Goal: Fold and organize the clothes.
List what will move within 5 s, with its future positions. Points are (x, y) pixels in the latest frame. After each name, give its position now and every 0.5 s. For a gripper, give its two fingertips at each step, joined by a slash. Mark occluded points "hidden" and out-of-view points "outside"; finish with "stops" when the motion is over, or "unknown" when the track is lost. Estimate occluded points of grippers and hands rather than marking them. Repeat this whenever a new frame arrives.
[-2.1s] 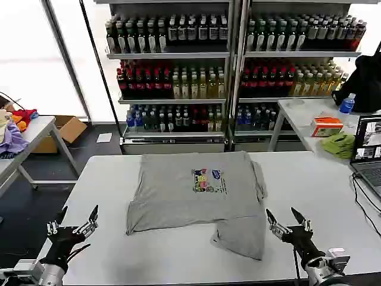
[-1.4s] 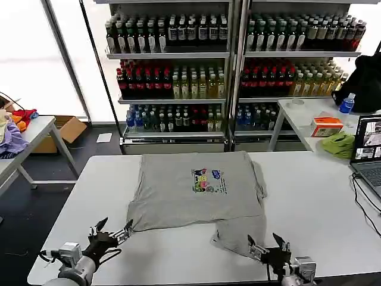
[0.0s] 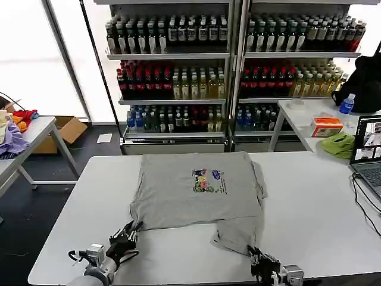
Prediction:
gray printed shirt: (201, 195) (199, 199) (197, 203) (195, 206) (196, 198) (195, 191) (192, 187) stops
robot's left gripper: (138, 225)/(138, 225) (136, 226)/(136, 226) (124, 230)/(125, 230) (125, 233)/(125, 233) (129, 223)/(129, 223) (123, 208)/(123, 208) (120, 199)/(137, 200) (121, 192)/(138, 193) (108, 189)/(127, 190) (121, 204)/(131, 204) (130, 208)/(130, 208)
robot's right gripper: (250, 247)/(250, 247) (251, 246)/(251, 246) (255, 267)/(255, 267) (254, 241)/(254, 241) (254, 210)/(254, 210) (248, 193)/(248, 193) (229, 181)/(247, 180) (227, 175)/(245, 173) (238, 185)/(257, 183) (254, 200)/(254, 200) (254, 210)/(254, 210)

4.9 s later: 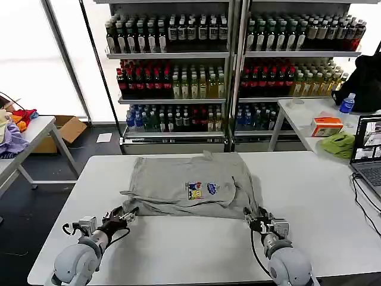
gray printed shirt: (192, 187) (195, 188) (196, 201) (193, 217) (192, 223) stops
robot's left gripper: (130, 208)/(130, 208) (130, 210)/(130, 210) (127, 227)/(127, 227) (120, 250)/(120, 250) (102, 253)/(124, 254) (87, 246)/(110, 247) (96, 215)/(116, 218) (115, 191)/(132, 194) (121, 183)/(136, 185) (124, 188)/(129, 189) (132, 194)/(132, 194)
robot's right gripper: (253, 209)/(253, 209) (256, 212)/(256, 212) (261, 224)/(261, 224) (264, 241)/(264, 241) (254, 248)/(276, 245) (259, 232)/(280, 229) (248, 190)/(266, 185) (234, 166)/(249, 162) (224, 165)/(238, 161) (226, 167)/(226, 167) (225, 168)/(225, 168)

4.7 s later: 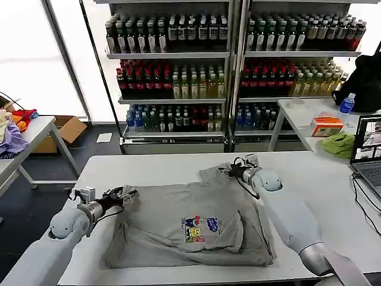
gray printed shirt: (192, 223) (192, 223) (192, 223) (191, 221) (190, 225) (191, 233) (192, 237) stops
robot's left gripper: (129, 192)/(129, 192) (133, 194)/(133, 194) (133, 190)/(133, 190) (128, 183)/(128, 183) (124, 188)/(124, 188) (123, 210)/(124, 210) (114, 226)/(133, 233) (97, 220)/(117, 226) (105, 225)/(127, 227) (123, 233)/(124, 233) (128, 236)/(128, 236)
robot's right gripper: (225, 167)/(225, 167) (226, 168)/(226, 168) (226, 161)/(226, 161) (230, 158)/(230, 158) (241, 174)/(241, 174) (249, 201)/(249, 201) (247, 218)/(264, 213) (264, 206)/(284, 200) (273, 203)/(294, 197) (276, 203)/(298, 197) (278, 202)/(300, 197)

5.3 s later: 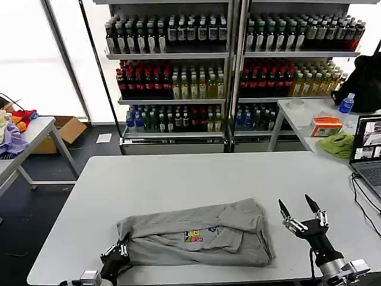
gray printed shirt: (193, 237) (159, 232) (126, 228) (122, 225) (137, 227) (147, 230) (149, 230) stops
robot's left gripper: (128, 235)/(128, 235) (107, 224)/(108, 224) (60, 205)/(60, 205) (59, 186)/(59, 186) (106, 182)/(106, 182) (143, 199)/(143, 199) (158, 210)/(175, 210) (158, 206)/(176, 206) (106, 206)/(125, 204) (99, 216)/(119, 214) (124, 221)/(125, 221)
robot's right gripper: (282, 199)/(304, 194) (283, 193)/(306, 190) (281, 191)/(304, 188) (284, 189)/(308, 185) (288, 190)/(312, 187) (291, 194)/(316, 190) (289, 198)/(314, 195) (284, 198)/(309, 194) (280, 200)/(304, 197) stops

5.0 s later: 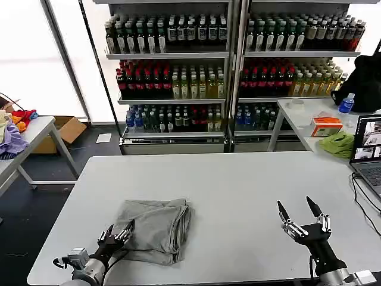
gray printed shirt: (151, 231) (120, 227) (89, 222) (58, 217) (102, 217) (145, 218) (172, 220) (174, 220) (174, 220) (182, 222) (198, 224)
robot's left gripper: (124, 221)/(125, 221) (131, 221)/(131, 221) (103, 215)/(104, 215) (35, 200)/(35, 200) (80, 189)/(81, 189) (159, 205)/(178, 201) (190, 197)/(209, 195) (141, 180)/(160, 178) (107, 173)/(127, 169) (101, 176)/(121, 171) (101, 179)/(121, 174)
robot's right gripper: (281, 200)/(305, 197) (281, 200)/(305, 196) (281, 198)/(305, 195) (279, 199)/(303, 195) (277, 205)/(301, 202) (270, 213)/(293, 210) (252, 218)/(273, 215) (219, 208)/(237, 206) (203, 215)/(203, 215) (203, 218)/(203, 218) (226, 217)/(241, 212)

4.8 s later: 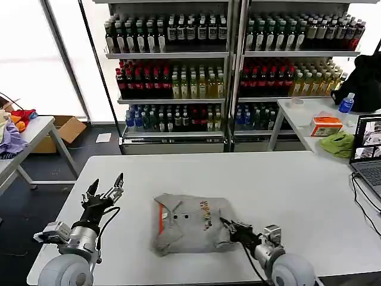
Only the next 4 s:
gray printed shirt: (195, 224) (203, 223) (211, 223) (215, 222) stops
robot's left gripper: (99, 178)/(119, 173) (101, 180)/(121, 174) (101, 182)/(121, 176) (97, 188)/(118, 182) (100, 189)/(120, 184) (97, 190)/(118, 185) (96, 194)/(117, 191) (97, 199)/(119, 197) (97, 201)/(120, 199)
robot's right gripper: (218, 217)/(218, 217) (239, 214)/(257, 209) (243, 201)/(262, 196) (215, 204)/(234, 200) (215, 211)/(234, 207) (224, 187)/(245, 183) (273, 192)/(295, 190) (298, 201)/(320, 201) (299, 207)/(322, 207)

